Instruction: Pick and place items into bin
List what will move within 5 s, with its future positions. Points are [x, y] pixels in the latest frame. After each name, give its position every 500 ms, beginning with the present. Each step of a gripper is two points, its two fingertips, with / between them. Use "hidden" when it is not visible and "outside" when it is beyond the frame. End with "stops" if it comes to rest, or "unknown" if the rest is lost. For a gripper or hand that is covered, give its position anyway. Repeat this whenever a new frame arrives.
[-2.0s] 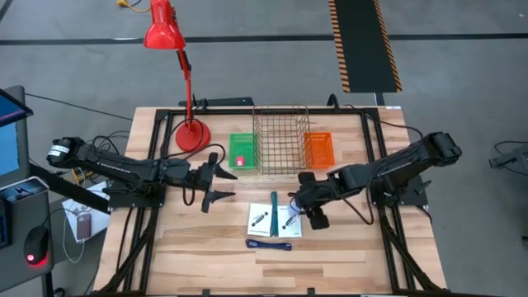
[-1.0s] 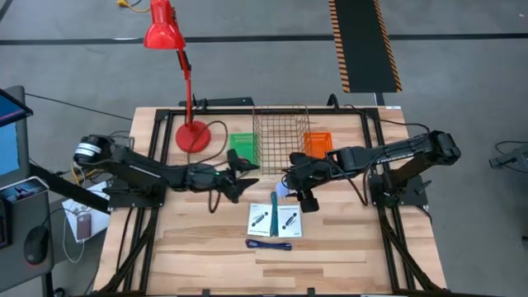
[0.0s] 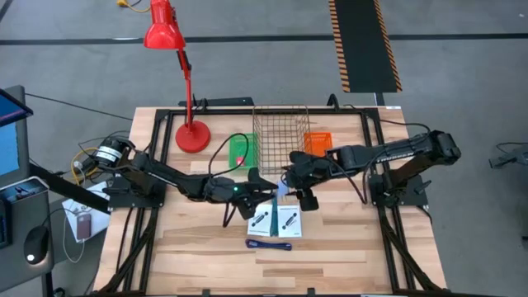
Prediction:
small light blue item: [281, 189] [280, 192] [278, 195] [276, 198] [266, 179] [256, 159] [248, 144] hidden hidden hidden [250, 144]
robot's left gripper: [279, 186]/[276, 195] [280, 189]/[276, 197] [280, 190]/[278, 198] [279, 193]/[278, 197] [277, 188]/[277, 192] [263, 155]/[265, 160] [243, 138]/[245, 143] [241, 145]/[241, 151] [242, 147]/[242, 152] [243, 144]/[244, 153] [240, 142]/[241, 151]
robot's right gripper: [287, 195]/[285, 184] [284, 198]/[281, 187] [281, 198]/[277, 187] [281, 201]/[277, 188] [284, 199]/[279, 183] [297, 185]/[295, 169] [303, 182]/[303, 167] [302, 180]/[303, 165] [302, 180]/[303, 165] [302, 180]/[303, 165] [302, 185]/[302, 170]

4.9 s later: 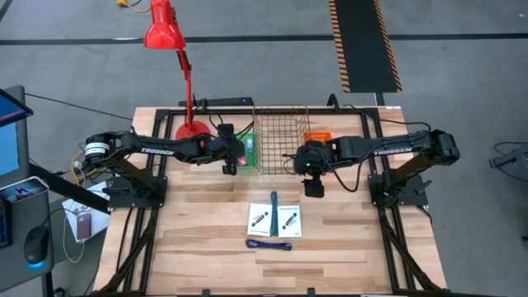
dark blue utility knife: [269, 245] [269, 245] [269, 245] [269, 245] [269, 245] [269, 241] [272, 220] [274, 199] [276, 180] [279, 170] [282, 159]
robot's left gripper: [241, 141]/[242, 151] [242, 159]/[242, 169] [249, 171]/[247, 182] [238, 166]/[237, 178] [237, 177]/[237, 189] [238, 178]/[238, 191] [238, 178]/[238, 191] [238, 179]/[237, 192] stops
robot's right gripper: [302, 182]/[302, 167] [299, 200]/[297, 184] [296, 219]/[294, 203] [290, 248]/[286, 232] [287, 255]/[286, 239] [287, 252]/[287, 240] [285, 254]/[285, 252] [286, 234]/[286, 233] [293, 175]/[294, 173] [293, 139]/[293, 138] [293, 145]/[295, 142]

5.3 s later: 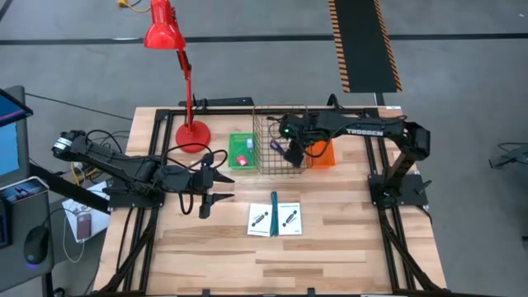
robot's left gripper: [235, 183]/[235, 195] [236, 182]/[235, 194] [241, 183]/[240, 195] [266, 183]/[264, 194] [276, 186]/[272, 195] [280, 199]/[277, 208] [281, 200]/[282, 209] [276, 196]/[279, 204] [275, 194]/[280, 200] [280, 196]/[286, 203] [279, 196]/[286, 201]
robot's right gripper: [294, 144]/[296, 138] [313, 142]/[314, 135] [330, 146]/[331, 138] [338, 150]/[339, 143] [342, 151]/[343, 144] stops

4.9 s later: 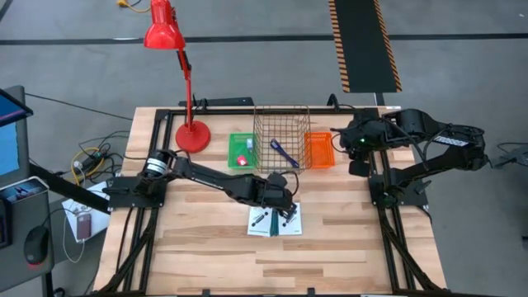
white booklet: [260, 219] [260, 219] [260, 219] [260, 219] [260, 219] [259, 219] [255, 217] [249, 212] stops
white booklet: [290, 219] [290, 219] [290, 219] [290, 219] [290, 219] [291, 219] [294, 214] [301, 196] stops
robot's left gripper: [279, 195]/[286, 200] [279, 200]/[286, 205] [280, 198]/[288, 203] [273, 195]/[280, 199] [271, 195]/[279, 199] [274, 199]/[282, 204] [277, 201]/[279, 203] [283, 204]/[283, 204] [292, 177]/[292, 177] [294, 127]/[295, 128] [289, 117]/[290, 119]

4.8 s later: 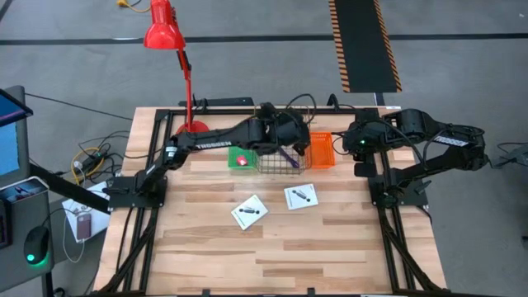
robot's left gripper: [291, 119]/[293, 120] [282, 124]/[284, 126] [270, 155]/[271, 157] [254, 181]/[255, 184] [261, 235]/[261, 238] [273, 224]/[272, 226] [251, 200]/[250, 203] [228, 203]/[227, 205] [228, 201]/[228, 203] [238, 212]/[238, 213] [250, 231]/[250, 233]
robot's right gripper: [349, 153]/[349, 145] [349, 153]/[349, 145] [348, 167]/[349, 160] [323, 183]/[323, 177] [313, 187]/[315, 180] [314, 200]/[314, 193] [319, 208]/[319, 201] [317, 205]/[318, 198] [297, 203]/[298, 197] [283, 196]/[285, 190] [271, 204]/[273, 198]

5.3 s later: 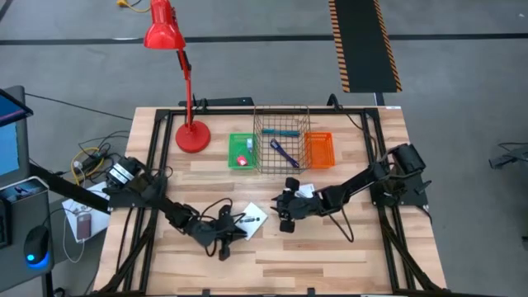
robot's left gripper: [248, 234]/[248, 236] [250, 239]/[250, 241] [246, 241]/[246, 243] [243, 238]/[244, 239] [244, 234]/[244, 236] [244, 233]/[244, 235] [240, 232]/[241, 234] [239, 225]/[239, 227] stops
robot's right gripper: [270, 207]/[271, 201] [268, 218]/[267, 211] [267, 224]/[265, 219] [266, 218]/[265, 216] [266, 218]/[265, 216] [267, 212]/[266, 207] stops

